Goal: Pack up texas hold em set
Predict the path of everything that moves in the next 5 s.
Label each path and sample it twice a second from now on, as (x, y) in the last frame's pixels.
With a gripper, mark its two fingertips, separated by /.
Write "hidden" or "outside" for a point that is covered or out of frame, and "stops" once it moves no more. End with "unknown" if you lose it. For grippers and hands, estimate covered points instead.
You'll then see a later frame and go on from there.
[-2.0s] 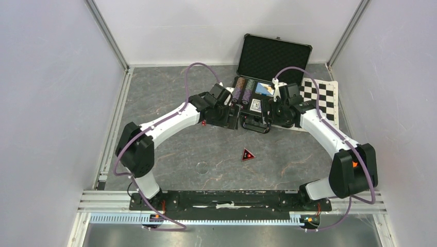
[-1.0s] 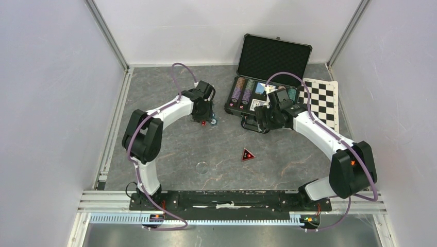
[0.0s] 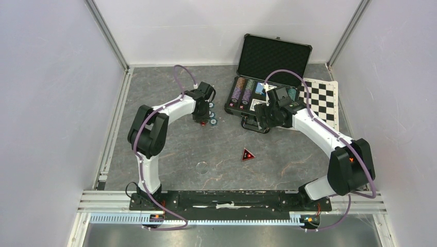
red die: (203, 123) (219, 113) (235, 104) (239, 104) (241, 104) (244, 104) stops
robot's left gripper: (202, 122)/(205, 122) (222, 110)/(224, 109) (236, 104)/(239, 102) (239, 102)/(241, 101) (240, 103)/(243, 102) (236, 106)/(244, 101) (209, 103)/(225, 103) (195, 114)/(211, 114) (186, 140)/(204, 141) (188, 163)/(206, 167) (191, 163)/(209, 168)
robot's right gripper: (260, 126)/(277, 122) (264, 120)/(283, 116) (267, 118)/(285, 115) (268, 118)/(287, 114) (268, 118)/(287, 114) (268, 118)/(287, 115) (265, 119)/(284, 115) (265, 119)/(283, 115) (264, 121)/(282, 117) (256, 140)/(272, 134) (248, 146)/(265, 139)

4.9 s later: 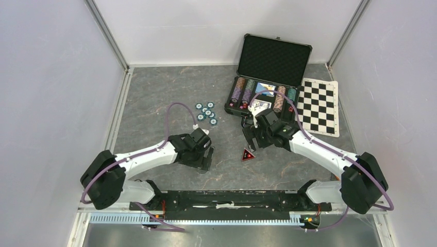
red and black triangular marker: (248, 156) (248, 156) (248, 156) (248, 156) (248, 156) (248, 156) (248, 156) (247, 156) (247, 153) (248, 134) hidden
clear round dealer button: (202, 167) (202, 167) (202, 167) hidden hidden hidden hidden hidden hidden hidden (216, 133)
robot's left gripper: (190, 164)/(208, 168) (194, 163)/(209, 167) (195, 164)/(209, 168) (193, 168)/(204, 171) (197, 158)/(208, 161) (194, 157)/(205, 160) (193, 156)/(205, 159) (193, 156)/(205, 159) (194, 155)/(205, 158) (197, 148)/(209, 151) (208, 131)/(220, 134)
robot's right gripper: (249, 146)/(265, 139) (247, 149)/(264, 141) (245, 153)/(261, 147) (243, 156)/(261, 153) (236, 152)/(254, 153) (241, 156)/(258, 158) (243, 156)/(259, 159) (241, 155)/(256, 156) (243, 154)/(255, 155) (242, 134)/(254, 135) (254, 100)/(266, 102)

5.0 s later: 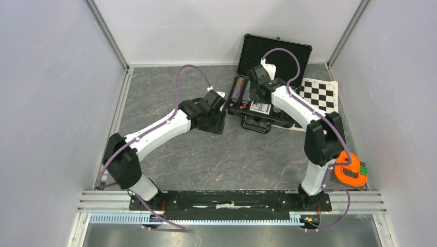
red die: (244, 104) (244, 104) (244, 104) (244, 104) (244, 104) (244, 104) (244, 104) (243, 106) (241, 108) (238, 110) (238, 111)
red and black triangular marker: hidden (257, 96) hidden hidden (257, 96) (257, 96) (257, 96) (256, 98) (254, 101) (252, 105) (252, 106)
clear round dealer button: (216, 133) (232, 119) (252, 107) (263, 102) (262, 105) (262, 106) (261, 106) (259, 109) (256, 112) (253, 116) (253, 117)
black poker case: (268, 82) (268, 82) (268, 82) (268, 82) (268, 82) (268, 82) (268, 82) (267, 85) (267, 89) (267, 93) (267, 94)
checkerboard mat: (313, 106) (313, 106) (313, 106) (313, 106) (313, 106) (313, 106) (313, 106) (312, 112) (310, 120) (308, 128) (308, 130)
robot's left gripper: (210, 129)/(221, 132) (226, 117)/(237, 119) (248, 105)/(258, 106) (261, 102)/(271, 101) (250, 102)/(265, 99) (225, 102)/(242, 101) (216, 105)/(233, 104) (209, 107)/(226, 105) (196, 109)/(214, 108) (192, 112)/(208, 113) (194, 115)/(209, 116)
robot's right gripper: (255, 99)/(267, 100) (251, 88)/(268, 91) (284, 94)/(303, 101) (293, 102)/(314, 109) (284, 113)/(303, 117) (281, 117)/(289, 119) (280, 113)/(287, 115) (277, 116)/(281, 117) (269, 127)/(272, 127) (266, 132)/(271, 134) (266, 129)/(276, 131)

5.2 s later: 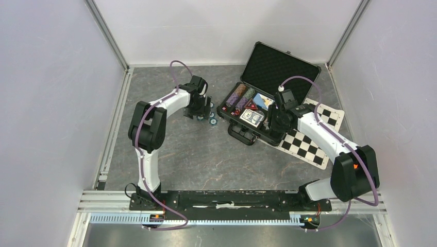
teal poker chip: (201, 117) (201, 117) (201, 117) (201, 117) (201, 117) (201, 117) (201, 119) (199, 123) (197, 128) stops
teal poker chip: (208, 113) (208, 113) (208, 113) hidden hidden hidden hidden hidden (199, 119) hidden hidden
robot's left gripper: (193, 118)/(207, 118) (193, 116)/(205, 117) (195, 117)/(207, 119) (198, 116)/(206, 118) (199, 114)/(206, 116) (196, 113)/(206, 116) (198, 114)/(206, 116) (196, 120)/(202, 122) (196, 120)/(204, 122) (188, 125)/(204, 129) (187, 127)/(202, 130)

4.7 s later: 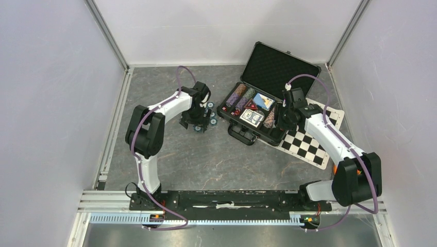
teal poker chip: (197, 128) (197, 127) (196, 127) (196, 126) (196, 126) (196, 125) (198, 117) (202, 109) (214, 111) (234, 121) (245, 121)
robot's left gripper: (188, 128)/(203, 131) (186, 127)/(200, 130) (188, 122)/(202, 125) (190, 126)/(202, 129) (192, 125)/(201, 127) (193, 126)/(200, 127) (196, 118)/(203, 119) (200, 108)/(207, 109) (210, 109)/(217, 110) (234, 119)/(239, 121) (246, 121)/(250, 126)
robot's right gripper: (272, 127)/(282, 128) (273, 127)/(282, 128) (273, 127)/(282, 128) (273, 127)/(282, 128) (273, 127)/(282, 128) (273, 127)/(282, 128) (273, 127)/(282, 128) (273, 127)/(282, 128) (273, 126)/(282, 127) (267, 105)/(274, 108) (254, 109)/(259, 113)

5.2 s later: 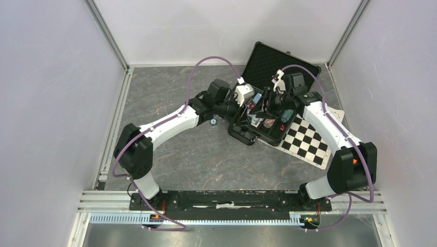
teal poker chip: (250, 121) (256, 121) (262, 121) (266, 122) (266, 127) (266, 130) hidden hidden (266, 129) stops
robot's left gripper: (247, 118)/(250, 123) (247, 118)/(250, 123) (239, 117)/(248, 129) (203, 111)/(219, 114) (193, 117)/(209, 119) (191, 117)/(207, 119) stops
robot's right gripper: (250, 113)/(255, 116) (246, 118)/(250, 120) (255, 117)/(255, 117) (265, 118)/(265, 118) (264, 124)/(264, 124) (265, 128)/(267, 127) (266, 128)/(268, 127) (267, 127)/(269, 126) (265, 125)/(271, 121) (261, 121)/(268, 117) (259, 121)/(267, 118)

